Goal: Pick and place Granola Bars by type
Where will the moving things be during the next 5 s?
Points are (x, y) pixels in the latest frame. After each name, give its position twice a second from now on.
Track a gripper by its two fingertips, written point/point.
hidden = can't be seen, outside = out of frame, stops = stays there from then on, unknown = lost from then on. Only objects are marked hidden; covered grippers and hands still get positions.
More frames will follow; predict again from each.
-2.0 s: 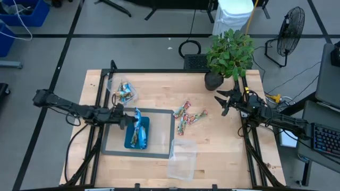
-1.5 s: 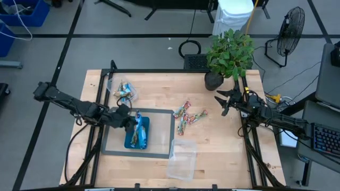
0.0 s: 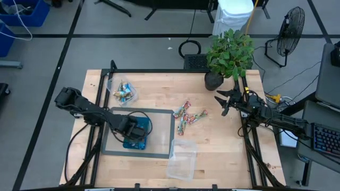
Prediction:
robot's left gripper: (130, 135)/(131, 135) (136, 137)/(136, 137) (132, 135)/(132, 135) (132, 135)/(132, 135) (131, 132)/(134, 134) (135, 101)/(137, 104) (151, 111)/(151, 115) (144, 108)/(144, 112) (142, 108)/(142, 112) (139, 107)/(140, 111) (139, 107)/(139, 111)
robot's right gripper: (214, 96)/(217, 91) (214, 96)/(217, 91) (214, 96)/(217, 91) (214, 96)/(217, 92) (214, 96)/(217, 91) (214, 96)/(217, 91) (214, 96)/(217, 91) (214, 96)/(217, 91) (214, 96)/(217, 91) (215, 96)/(216, 92) (204, 111)/(205, 106)

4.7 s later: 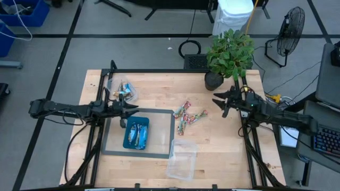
red and green granola bar: (198, 117) (198, 117) (197, 117) (195, 120) (193, 126) (194, 136) (190, 152) (181, 161) (178, 161) stops
robot's left gripper: (139, 107)/(139, 111) (139, 108)/(139, 111) (139, 108)/(139, 111) (139, 107)/(139, 111) (139, 104)/(140, 108) (143, 104)/(143, 108) (141, 99)/(143, 102) (142, 101)/(143, 105) stops
robot's right gripper: (213, 98)/(214, 94) (200, 118)/(201, 113) (197, 118)/(198, 113) (196, 115)/(196, 115) (188, 116)/(188, 116) (191, 134)/(191, 134) (188, 151)/(188, 151) (180, 163)/(180, 163) (179, 162)/(178, 161) (181, 163)/(177, 159) (188, 108)/(189, 103)

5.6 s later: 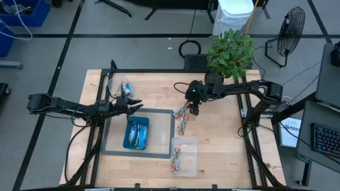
colorful granola bar with blue back: (182, 110) (181, 110) (181, 110) (181, 111) (180, 113) (181, 122) (185, 135) (189, 147) (194, 142) (205, 117) (209, 104)
robot's right gripper: (187, 106)/(188, 101) (187, 105)/(188, 100) (186, 102)/(188, 97) (185, 104)/(186, 99) (185, 108)/(185, 105) (182, 108)/(182, 108) (188, 126)/(188, 126) (197, 152)/(197, 152) (198, 149)/(198, 149) (208, 121)/(208, 121) (210, 103)/(210, 103)

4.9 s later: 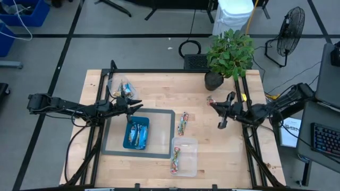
colorful granola bar with blue back: (210, 101) (200, 118) (184, 139) (185, 155) (187, 161) (186, 162) (180, 164) stops
robot's right gripper: (211, 102)/(211, 102) (204, 121)/(204, 121) (186, 144)/(186, 144) (188, 162)/(188, 162) (188, 165)/(188, 165) (187, 165)/(186, 162) (187, 163)/(185, 157) (184, 148)/(183, 143) (184, 120)/(184, 115) (185, 111)/(186, 106) (187, 116)/(187, 112)

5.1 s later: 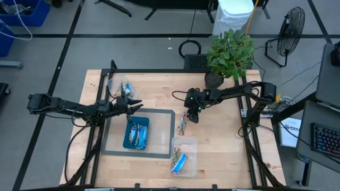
red and green granola bar: (183, 124) (181, 126) (180, 127) (180, 126) (180, 125) (182, 123) (188, 126) (202, 142) (214, 153) (201, 163) (186, 161)
robot's right gripper: (187, 116)/(187, 111) (185, 117)/(186, 113) (183, 120)/(183, 116) (180, 119)/(180, 115) (179, 121)/(179, 118) (180, 118)/(180, 118) (183, 117)/(183, 117) (191, 135)/(191, 135) (203, 144)/(203, 144) (190, 159)/(190, 159) (177, 154)/(177, 154)

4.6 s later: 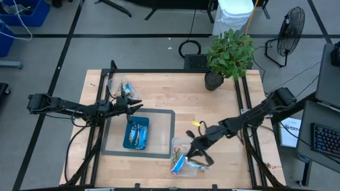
red and green granola bar: (197, 164) (186, 159) (186, 151) (186, 152) (186, 152) (188, 150) stops
robot's right gripper: (186, 158)/(186, 158) (177, 151)/(177, 151) (181, 141)/(181, 141) (181, 142)/(181, 140) (185, 144)/(185, 142) (189, 149)/(187, 141) (199, 133)/(199, 126) (207, 116)/(208, 109) (206, 110)/(207, 104) (210, 109)/(211, 103) (211, 109)/(212, 103)

